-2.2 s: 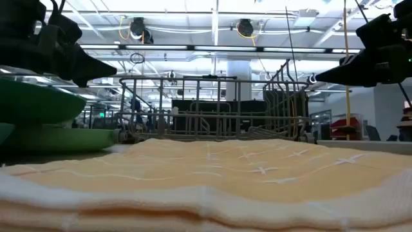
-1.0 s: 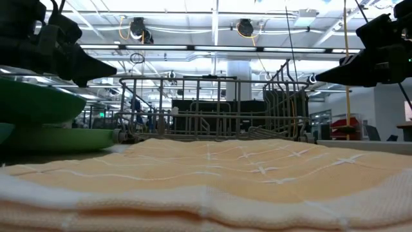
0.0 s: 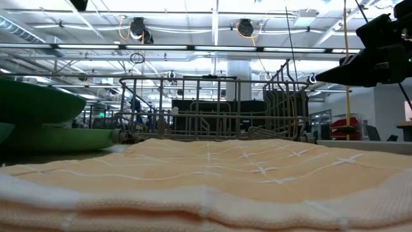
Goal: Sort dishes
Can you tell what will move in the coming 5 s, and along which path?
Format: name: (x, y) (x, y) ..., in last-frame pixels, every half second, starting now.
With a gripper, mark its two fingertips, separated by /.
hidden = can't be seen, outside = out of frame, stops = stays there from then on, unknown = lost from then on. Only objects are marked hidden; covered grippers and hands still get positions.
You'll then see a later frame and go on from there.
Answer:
dark green plate: (27, 101) (27, 101) (27, 101) (27, 101) (27, 101) (27, 101) (39, 111) (54, 123) (70, 85) (86, 46) (158, 22)
gray wire dish rack: (215, 108) (215, 108) (215, 108) (215, 108) (215, 108) (215, 108) (216, 108) (217, 108) (222, 108) (226, 108) (227, 108)
robot's left gripper: outside (81, 61)/(73, 52) (64, 86)/(52, 77) (59, 98)/(47, 91) (61, 107)/(49, 103) (61, 119)/(47, 116) (58, 128)/(49, 127) (58, 121)/(58, 120) (81, 76)/(80, 75) (100, 29)/(99, 29) outside
robot's right gripper: (317, 78)/(317, 78) (317, 78)/(317, 78) (317, 55)/(317, 55) outside outside outside stops

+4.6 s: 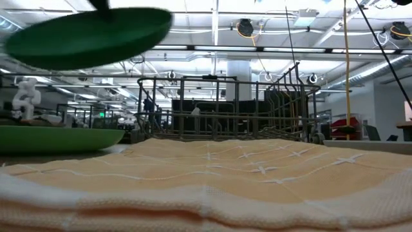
dark green plate: (89, 39) (175, 17) (204, 28) (194, 35) (188, 45) (186, 57) (185, 59) (183, 59) (177, 59) (172, 74) (171, 74)
robot's left gripper: (115, 21)/(115, 21) outside (200, 11)/(200, 12) (191, 14)/(190, 14) (188, 44)/(188, 44) (189, 51)/(189, 51) (190, 50)/(190, 50) (189, 52)/(188, 52) (187, 61)/(186, 61) (186, 70)/(182, 68) (180, 64)/(176, 61)
robot's right gripper: outside outside outside outside outside outside (235, 0)/(235, 0) (204, 48)/(204, 48) (191, 52)/(191, 52) stops

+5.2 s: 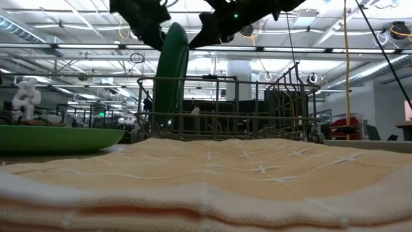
dark green plate: (171, 74) (169, 74) (154, 76) stops
robot's left gripper: (173, 55)/(169, 53) (172, 13)/(170, 12) (177, 28)/(175, 25) (178, 28)/(176, 26) (156, 26)/(155, 22) (143, 30)/(137, 27) (149, 43)/(147, 42) (158, 34)/(157, 34) (153, 5)/(151, 4) (114, 18)/(107, 11) (79, 42)/(72, 36)
robot's right gripper: (189, 45)/(189, 45) (185, 37)/(185, 37) (175, 54)/(175, 54) (174, 54)/(174, 54) (180, 37)/(180, 37) (184, 34)/(184, 34) (183, 33)/(183, 33) (183, 32)/(183, 32) (183, 32)/(183, 32) (189, 22)/(189, 22) (198, 14)/(198, 14)

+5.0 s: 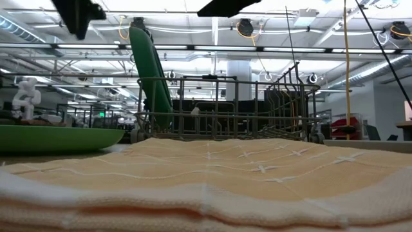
light green plate: (51, 139) (51, 139) (51, 139) (51, 139) (51, 139) (57, 138) (58, 117) (54, 60) (60, 25) (142, 9) (189, 20)
robot's left gripper: (79, 42)/(72, 36) (89, 43)/(85, 39) (34, 92)/(20, 83) (33, 111)/(7, 104) (18, 138)/outside (22, 152)/outside outside outside outside outside outside
robot's right gripper: (198, 14)/(198, 14) (200, 19)/(200, 19) (200, 22)/(200, 22) (201, 23)/(201, 23) (201, 24)/(201, 24) (201, 24)/(201, 24) (201, 24)/(201, 24) (200, 21)/(200, 21) (200, 23)/(200, 23) (229, 23)/(229, 23) (243, 11)/(243, 11)

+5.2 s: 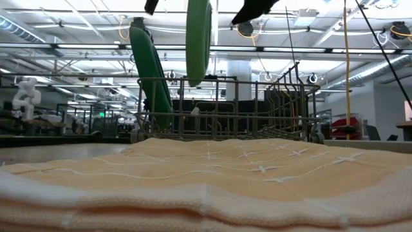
light green plate: (198, 32) (192, 46) (185, 60) (189, 64) (195, 65) (198, 67) (197, 68) (196, 70) (196, 71) (195, 67) (192, 65)
robot's left gripper: outside (195, 23)/(195, 23) (194, 28)/(194, 28) (202, 21)/(203, 21) (210, 35)/(211, 34) (209, 36)/(211, 34) (209, 38)/(211, 35) (209, 38)/(215, 31) (204, 34)/(216, 18) (205, 24)/(216, 7) (197, 6)/outside
robot's right gripper: (231, 24)/(231, 24) (210, 47)/(210, 47) (208, 48)/(208, 48) (209, 47)/(209, 47) (213, 41)/(213, 41) stops

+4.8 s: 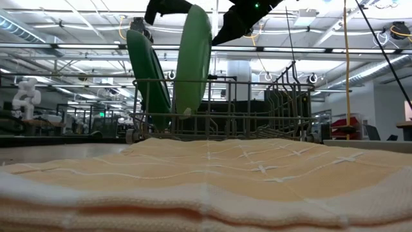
light green plate: (193, 63) (190, 69) (187, 75) (183, 81) (184, 81) (185, 74) (185, 67) (185, 61) (195, 54) (193, 62) (188, 72)
robot's left gripper: (200, 9)/outside (193, 9)/outside (185, 11)/(197, 2) outside (183, 8)/outside (177, 28)/(188, 18) (183, 47)/(193, 39) (192, 39)/(193, 39) (201, 28)/(201, 28) (191, 49)/(191, 49) (190, 64)/(190, 64)

